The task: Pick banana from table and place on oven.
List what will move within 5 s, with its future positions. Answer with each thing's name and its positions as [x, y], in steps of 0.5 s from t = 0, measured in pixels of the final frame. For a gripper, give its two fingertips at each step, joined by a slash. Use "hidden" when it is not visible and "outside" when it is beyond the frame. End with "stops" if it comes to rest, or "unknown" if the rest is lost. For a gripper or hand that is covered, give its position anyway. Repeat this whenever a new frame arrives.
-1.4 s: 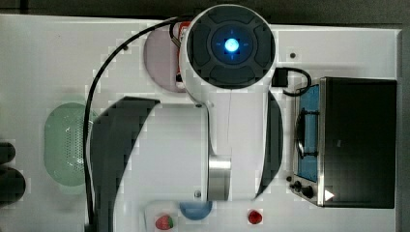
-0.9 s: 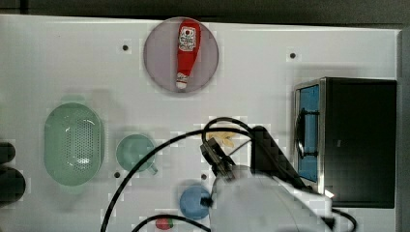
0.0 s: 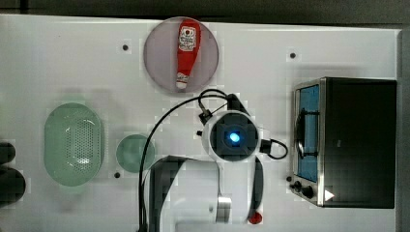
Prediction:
peeled toy banana: hidden hidden hidden [216, 126] [230, 116] [247, 103] [291, 101] [357, 120] [363, 131] [362, 126] hidden
gripper: [227, 152]/[209, 125] [221, 154]/[205, 131] [221, 155]/[209, 136] [217, 145]/[212, 137] [215, 136]/[209, 128] [226, 122]/[218, 109] [286, 125]/[280, 110] [358, 143]/[350, 130] [376, 166]/[368, 157] [389, 152]/[364, 130] [361, 143]/[330, 123]

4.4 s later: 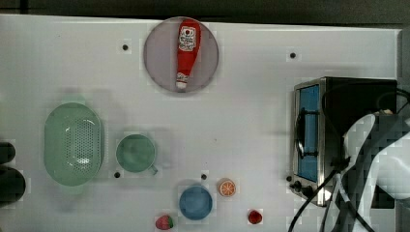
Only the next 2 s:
gripper: [389, 155]/[367, 136] [368, 146]/[337, 125] [311, 109]/[281, 84] [221, 126]/[184, 95] [242, 144]/[206, 106]

